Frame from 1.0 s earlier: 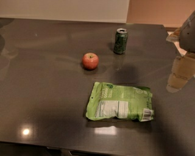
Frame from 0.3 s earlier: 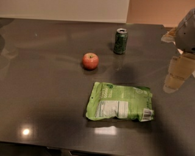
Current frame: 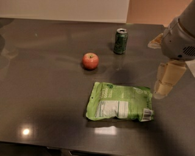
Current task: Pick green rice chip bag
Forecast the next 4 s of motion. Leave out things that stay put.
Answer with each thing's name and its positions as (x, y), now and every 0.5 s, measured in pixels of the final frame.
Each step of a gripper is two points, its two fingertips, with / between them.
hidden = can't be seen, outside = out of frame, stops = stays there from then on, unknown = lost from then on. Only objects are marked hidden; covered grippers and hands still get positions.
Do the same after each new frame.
green rice chip bag: (120, 102) (120, 102) (120, 102) (120, 101) (118, 100) (120, 97) (122, 88) (124, 77) (125, 65)
robot gripper: (149, 46)/(158, 97) (136, 59)/(148, 109) (129, 70)/(142, 119) (127, 76)/(139, 119) (127, 84)/(136, 117) (129, 82)/(136, 105) (131, 72)/(138, 93) (133, 59)/(143, 81) (135, 45)/(146, 69)

